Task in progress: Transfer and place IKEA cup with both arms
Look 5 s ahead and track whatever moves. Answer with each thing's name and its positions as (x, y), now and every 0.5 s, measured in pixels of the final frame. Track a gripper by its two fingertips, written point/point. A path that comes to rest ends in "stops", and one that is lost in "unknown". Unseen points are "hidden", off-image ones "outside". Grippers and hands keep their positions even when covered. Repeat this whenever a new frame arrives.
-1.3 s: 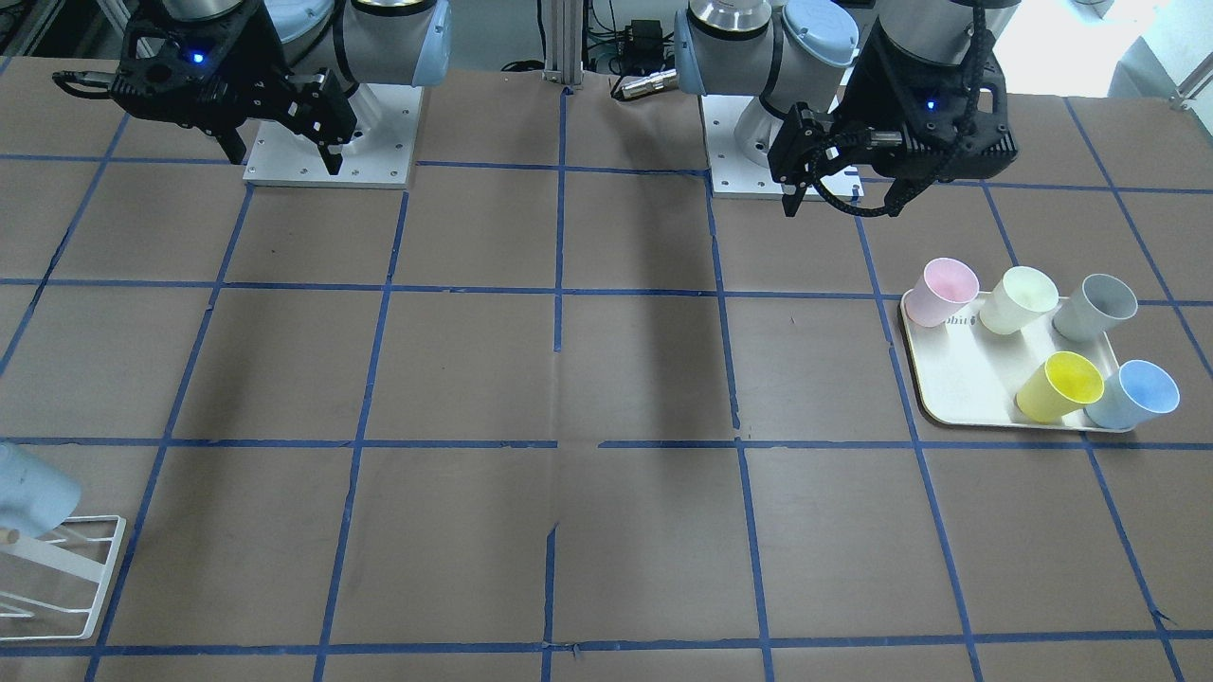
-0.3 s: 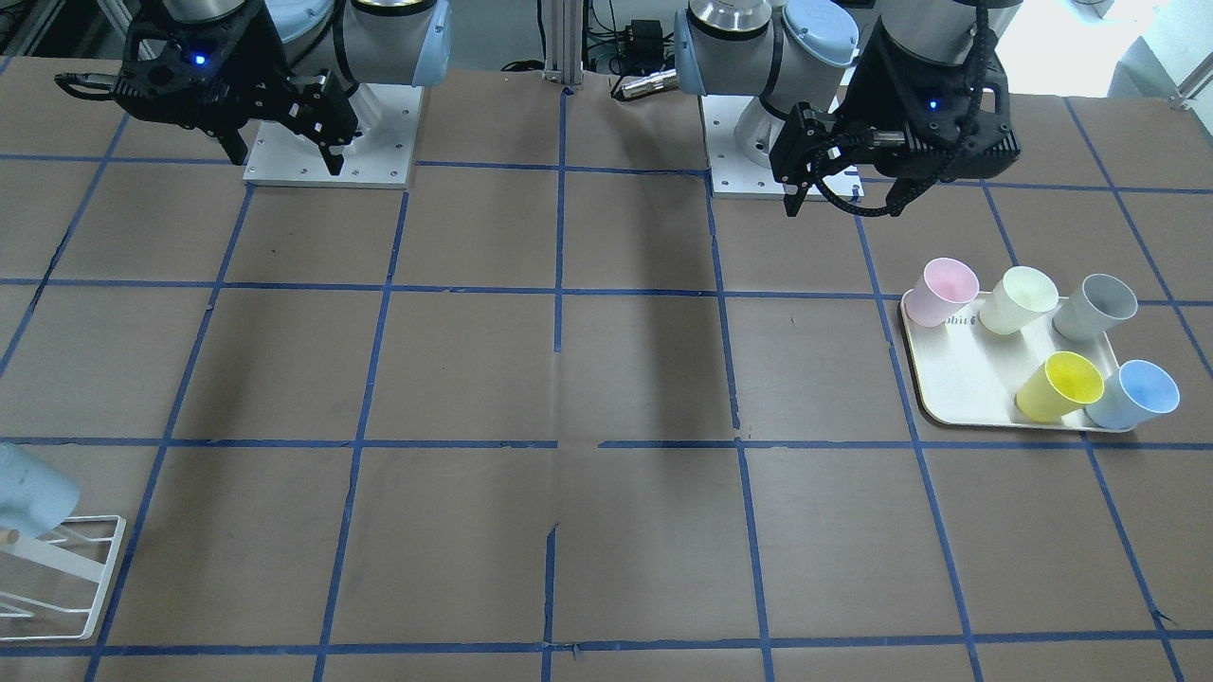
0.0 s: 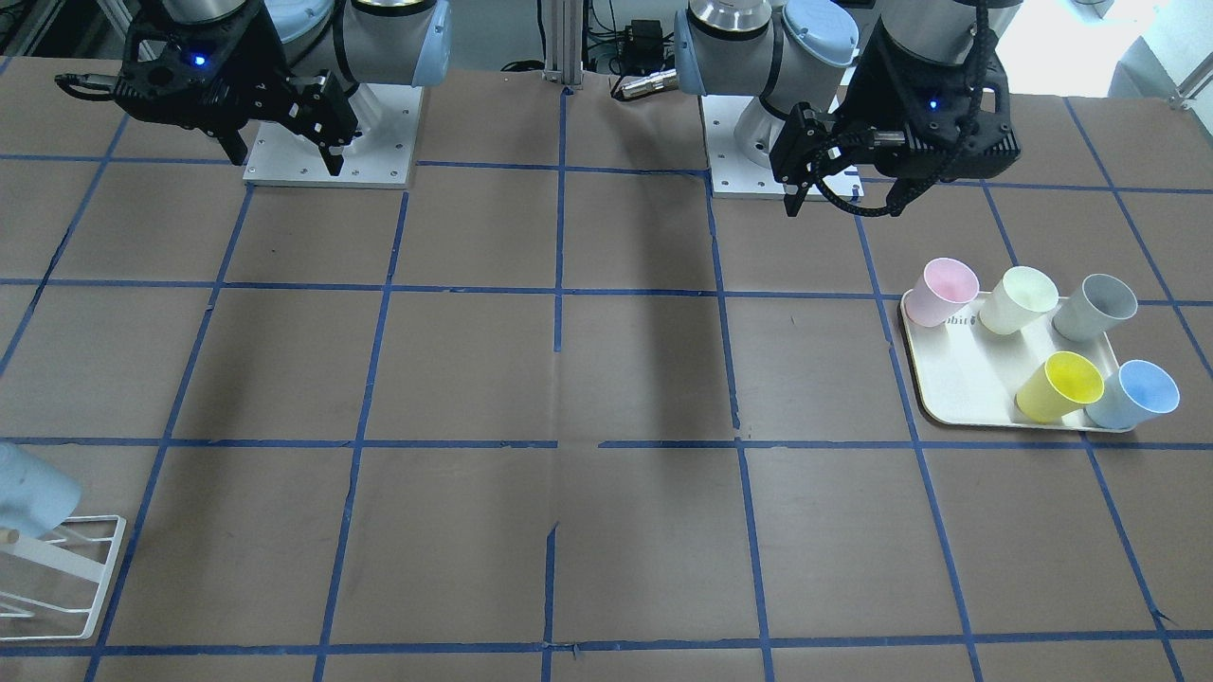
robot's right gripper: (333, 170)/(245, 160) (330, 172)/(242, 163) (277, 188)/(187, 180) (160, 230)/(61, 233) (76, 288)/outside (33, 370)/outside (31, 418)/outside (46, 439)/outside (47, 457)/outside (49, 460)/outside (37, 466)/outside

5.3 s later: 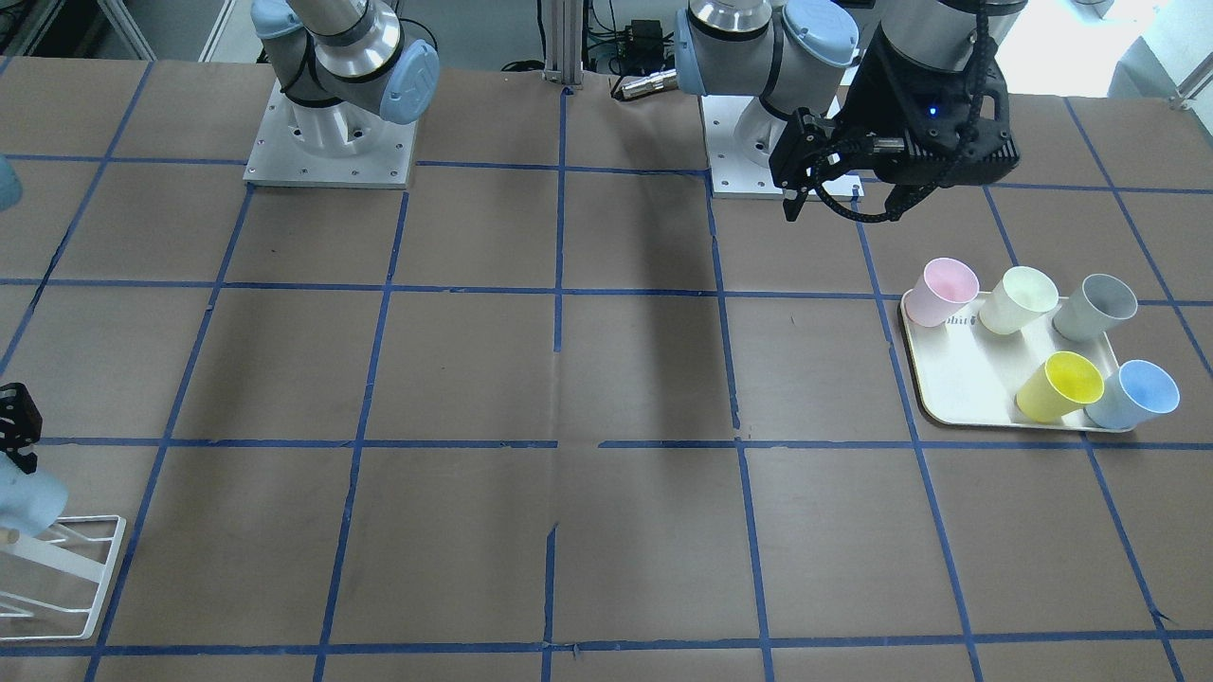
light blue cup: (17, 493) (11, 436) (5, 378) (49, 339) (177, 313) (339, 258) (501, 203) (606, 171) (618, 176) (631, 181) (637, 185)
robot's left gripper: (885, 216)/(793, 216) (885, 216)/(792, 215) (884, 210)/(791, 209) (850, 196)/(761, 180) (849, 193)/(777, 151) (825, 205)/(790, 143) (773, 241)/(764, 180) (745, 266)/(750, 213) (705, 258)/(708, 203) (680, 251)/(685, 193) (658, 242)/(663, 184)
robot's right gripper: (29, 465)/outside outside outside (68, 300)/outside (274, 292)/(213, 305) (455, 238)/(402, 256) (565, 155)/(533, 185) (582, 142)/(574, 167) (587, 169)/(585, 186) (599, 168)/(595, 183) (612, 167)/(607, 179)

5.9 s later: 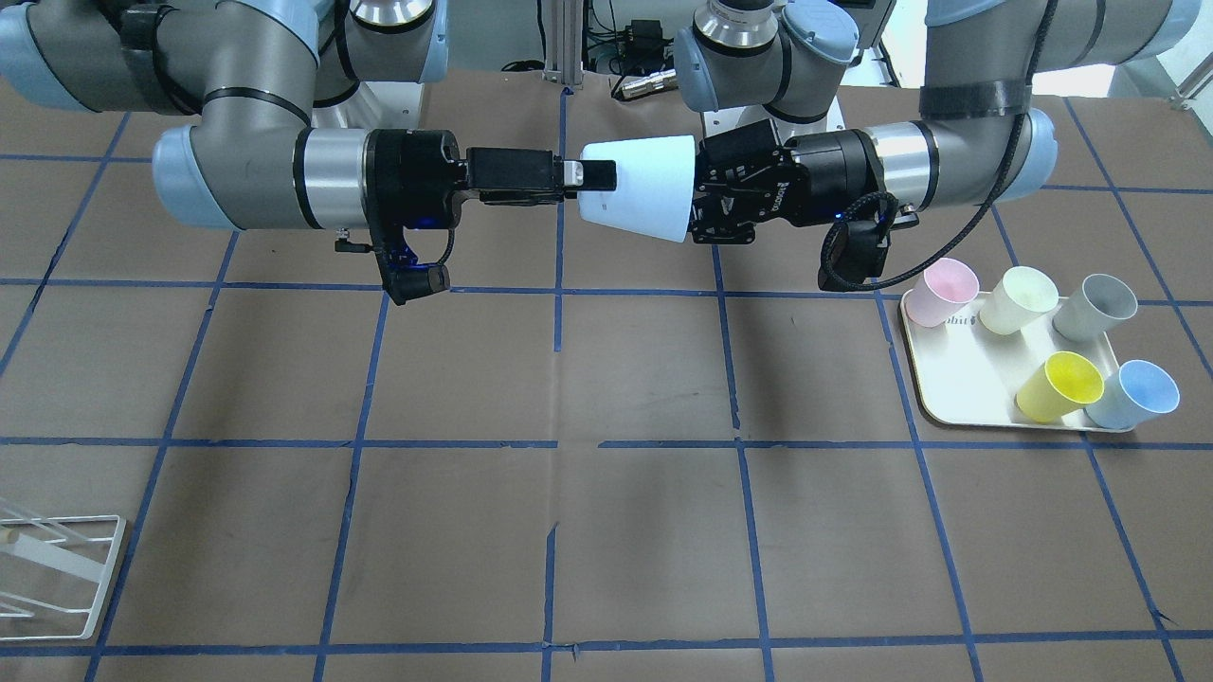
light blue cup: (639, 188) (639, 192) (639, 181) (668, 186) (709, 200) (769, 228) (858, 276) (939, 322) (950, 343) (961, 365) (967, 375)
robot's left gripper: (641, 219)/(642, 184) (640, 206)/(640, 199) (641, 201)/(641, 197) (641, 198)/(641, 195) (690, 196)/(690, 193) (790, 253)/(789, 251) (909, 296)/(907, 295) (981, 351)/(978, 350) (998, 382)/(995, 381) stops
robot's right gripper: (612, 175)/(608, 182) (612, 182)/(607, 187) (608, 184)/(604, 187) (562, 205)/(567, 201) (435, 274)/(458, 258) (413, 272)/(397, 255) (379, 255)/(332, 231) (359, 230)/(284, 207) (332, 207)/(244, 192) stops

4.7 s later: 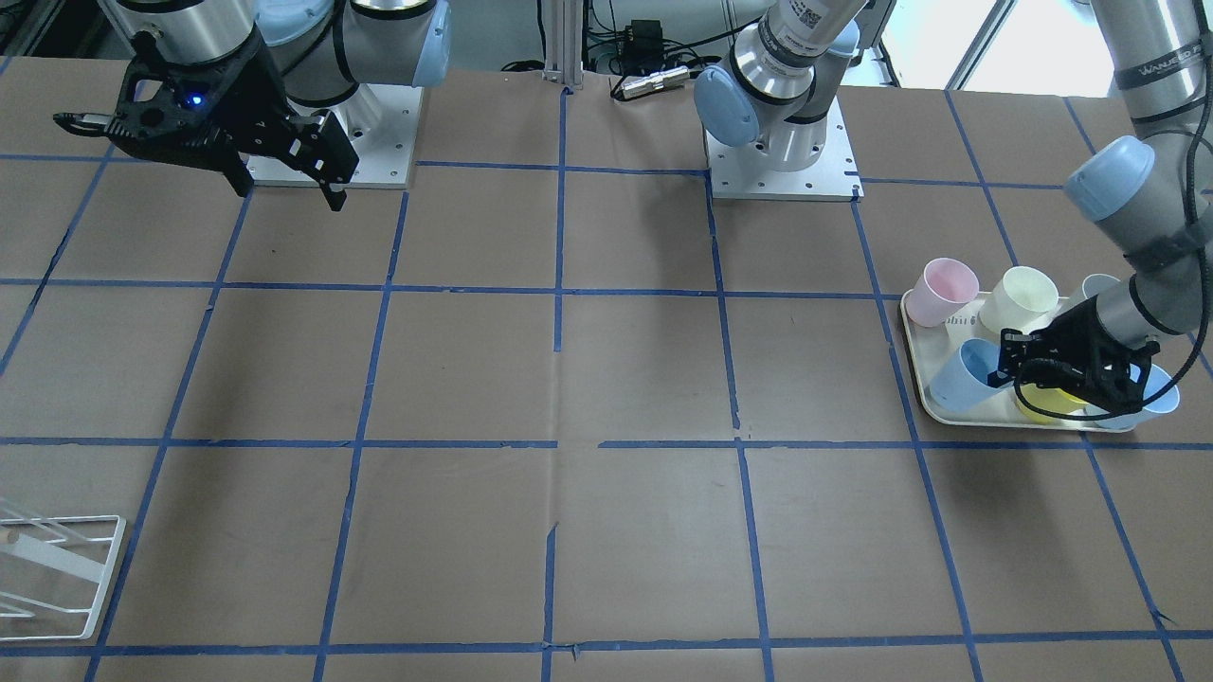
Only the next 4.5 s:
robot's left gripper: (991, 385)/(989, 384) (990, 384)/(987, 383) (988, 386)/(985, 384) (1000, 391)/(972, 378) (1020, 390)/(976, 371) (1017, 377)/(963, 355) (936, 346)/(857, 328) (871, 292)/(778, 285) (858, 226)/(765, 222) (876, 234)/(781, 229)

